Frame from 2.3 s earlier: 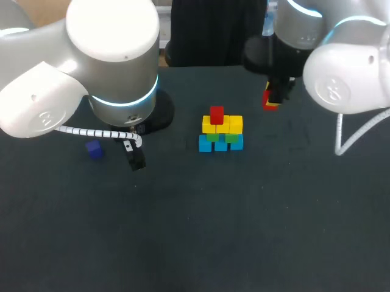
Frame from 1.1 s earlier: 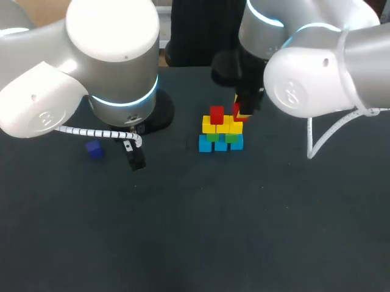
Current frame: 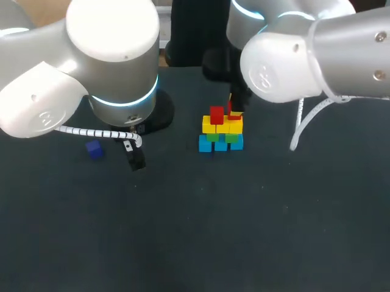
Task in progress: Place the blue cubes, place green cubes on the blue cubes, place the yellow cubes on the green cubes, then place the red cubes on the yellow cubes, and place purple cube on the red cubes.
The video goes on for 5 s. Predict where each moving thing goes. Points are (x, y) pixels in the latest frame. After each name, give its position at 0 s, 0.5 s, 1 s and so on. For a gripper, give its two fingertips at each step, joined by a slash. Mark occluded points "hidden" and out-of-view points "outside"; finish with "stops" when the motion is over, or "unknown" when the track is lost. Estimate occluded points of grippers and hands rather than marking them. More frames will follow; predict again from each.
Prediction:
robot's right gripper: (235, 114)/(235, 104) (233, 114)/(233, 104) (232, 115)/(232, 105) (232, 116)/(231, 106) (231, 116)/(230, 107) (232, 121)/(231, 106) (232, 127)/(230, 100) (235, 97)/(238, 68) (274, 51)/(286, 18) (304, 95)/(327, 64) (314, 112)/(344, 80)

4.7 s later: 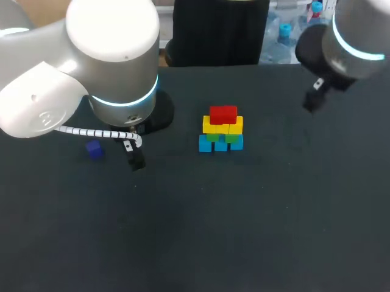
purple cube: (94, 150) (94, 150) (94, 150) (94, 150) (94, 150) (94, 150) (94, 150) (103, 148) (114, 146) (126, 127) (135, 103)
robot's left gripper: (121, 127)/(134, 163) (121, 127)/(134, 163) (98, 120)/(113, 156) (98, 142)/(114, 175) (94, 131)/(110, 159) (90, 130)/(105, 155) (85, 132)/(99, 154) (90, 144)/(94, 152) (104, 142)/(108, 149) (123, 123)/(125, 132) (131, 89)/(133, 99)
robot's right gripper: (312, 105)/(339, 74) (314, 112)/(344, 80) stops

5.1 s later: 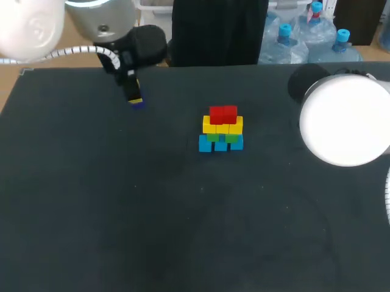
purple cube: (136, 99) (171, 103) (200, 105) (217, 104) (221, 102) stops
robot's left gripper: (135, 88)/(137, 99) (175, 85)/(175, 96) (204, 97)/(202, 108) (219, 93)/(217, 104) (224, 91)/(222, 101) (223, 92)/(222, 101) (224, 91)/(223, 100) (223, 87)/(222, 97) (221, 91)/(220, 100) (224, 94)/(224, 104) (224, 96)/(224, 105)

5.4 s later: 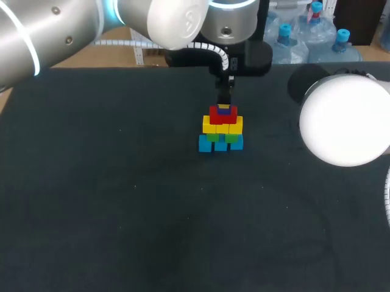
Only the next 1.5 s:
robot's left gripper: (225, 95)/(224, 105) (226, 91)/(224, 109) (227, 86)/(224, 115) (224, 74)/(222, 104)

